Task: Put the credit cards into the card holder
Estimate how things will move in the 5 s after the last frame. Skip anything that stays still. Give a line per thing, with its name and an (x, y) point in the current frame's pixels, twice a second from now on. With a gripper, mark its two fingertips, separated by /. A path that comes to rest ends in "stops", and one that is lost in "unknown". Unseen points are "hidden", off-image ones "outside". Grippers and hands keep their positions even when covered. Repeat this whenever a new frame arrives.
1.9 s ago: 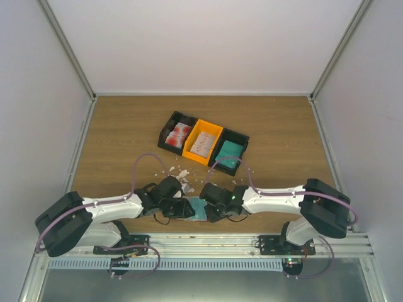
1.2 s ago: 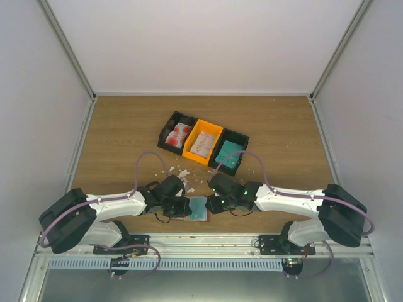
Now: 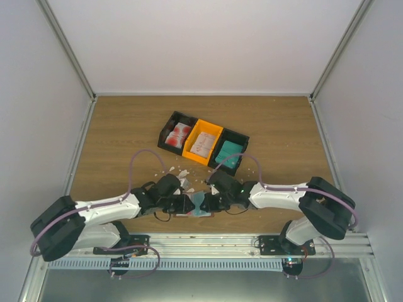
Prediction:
robot's left gripper: (190, 207)/(195, 207) (181, 196)/(188, 195) (173, 190)/(181, 188) (180, 194)/(186, 193) (185, 199)/(191, 199) (187, 199)/(193, 198) (196, 181)/(202, 179) (199, 172)/(205, 170) (202, 170)/(207, 168) stops
robot's right gripper: (201, 207)/(202, 207) (199, 201)/(207, 200) (184, 202)/(196, 199) (192, 199)/(197, 197) (195, 193)/(202, 191) (218, 156)/(229, 152) (223, 156)/(231, 151) (220, 158)/(229, 151) (221, 159)/(226, 155) (220, 160)/(224, 157) (219, 163)/(223, 159)

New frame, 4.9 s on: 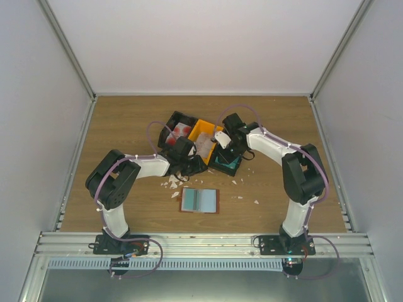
teal credit card: (229, 154) (229, 155) (228, 155) (227, 155) (226, 151) (218, 151) (211, 159) (210, 165) (209, 172) (208, 194) (207, 198)
robot's left gripper: (202, 169)/(207, 167) (202, 169)/(207, 167) (202, 169)/(207, 167) (202, 169)/(207, 167) (202, 165)/(208, 163) (197, 160)/(207, 158) (202, 160)/(204, 160) (204, 164)/(204, 164) (192, 165)/(199, 165) (173, 196)/(183, 193) (180, 204)/(185, 203)
robot's right gripper: (219, 162)/(223, 159) (217, 166)/(221, 162) (217, 163)/(224, 157) (220, 164)/(221, 163) (225, 151)/(226, 150) (221, 145)/(221, 145) (211, 154)/(211, 154) (211, 164)/(211, 163) (212, 170)/(212, 170) (210, 194)/(210, 194) (207, 197)/(207, 198)

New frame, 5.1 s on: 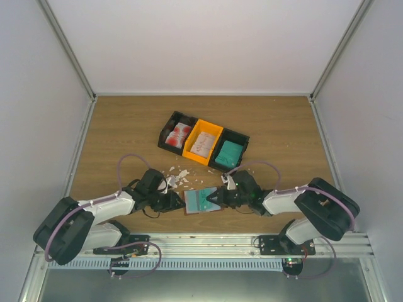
teal credit card: (207, 199) (206, 199) (205, 199) (204, 199) (202, 197) (200, 199) stops
robot's right gripper: (207, 198)/(207, 198) (210, 196)/(210, 196) (207, 198)/(207, 199) (205, 198)/(206, 198) (204, 195)/(205, 195) (203, 198)/(203, 198) (198, 200)/(204, 201) (194, 202)/(201, 202) (199, 190)/(212, 189) (213, 190)/(225, 189) (211, 196)/(222, 194)

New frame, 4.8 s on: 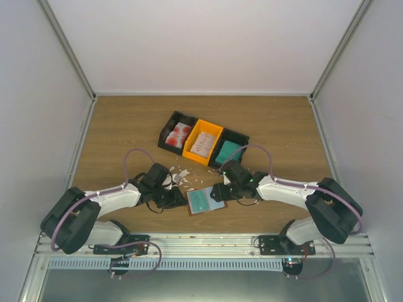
robot's left gripper: (184, 204)/(187, 203) (183, 204)/(187, 203) (185, 205)/(188, 204) (185, 204)/(185, 203) (193, 196)/(194, 196) (201, 198)/(202, 197) (210, 198)/(212, 197) (209, 200)/(215, 198) (205, 195)/(210, 194) (193, 195)/(200, 193) (190, 203)/(200, 199)
robot's right gripper: (211, 195)/(222, 194) (213, 194)/(225, 192) (213, 196)/(226, 194) (209, 197)/(221, 196) (207, 200)/(217, 199) (212, 198)/(223, 199) (219, 192)/(231, 193) (215, 195)/(220, 195) (208, 197)/(211, 196) stops

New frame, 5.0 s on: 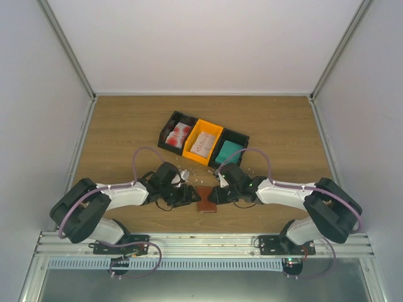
brown leather card holder: (206, 199) (203, 198) (205, 191) (204, 176) (197, 151) (195, 138) (197, 138) (206, 127) (203, 141) (205, 143) (201, 147)
robot's left gripper: (191, 203)/(201, 199) (198, 202)/(203, 200) (201, 195)/(203, 194) (199, 179)/(201, 179) (188, 146)/(189, 149) (188, 140)/(189, 142) (189, 140)/(190, 142) (170, 122)/(193, 147) (187, 144)/(196, 147) (192, 147)/(199, 145) (195, 154)/(200, 152)
robot's right gripper: (209, 199)/(212, 198) (207, 198)/(210, 197) (213, 193)/(221, 193) (219, 184)/(230, 184) (212, 149)/(226, 150) (200, 135)/(211, 139) (201, 140)/(203, 142) (213, 129)/(214, 129) (208, 144)/(209, 145) (209, 146)/(210, 146) (208, 149)/(209, 149)

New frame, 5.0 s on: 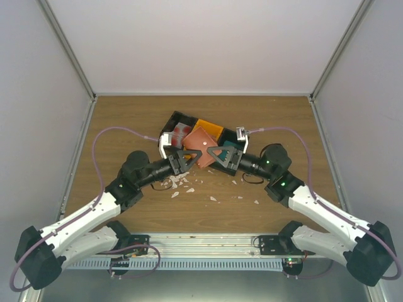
brown leather card holder: (201, 147) (202, 161) (202, 173) (202, 180) (202, 181) (202, 185) (201, 195) (198, 196) (198, 196) (197, 196) (195, 193)
robot's left gripper: (195, 153)/(200, 152) (200, 158)/(201, 159) (200, 174)/(201, 176) (201, 178)/(201, 181) (201, 182)/(201, 185) (201, 184)/(202, 186) (200, 196)/(201, 196) (189, 192)/(197, 192) (183, 196)/(192, 196) (185, 198)/(192, 196) (186, 195)/(194, 193)
robot's right gripper: (208, 150)/(208, 150) (210, 158)/(214, 156) (213, 166)/(220, 164) (212, 174)/(219, 170) (214, 177)/(220, 175) (224, 179)/(232, 178) (218, 190)/(227, 189) (209, 193)/(218, 191) (201, 192)/(210, 189) (207, 196)/(209, 195) (203, 192)/(204, 192)

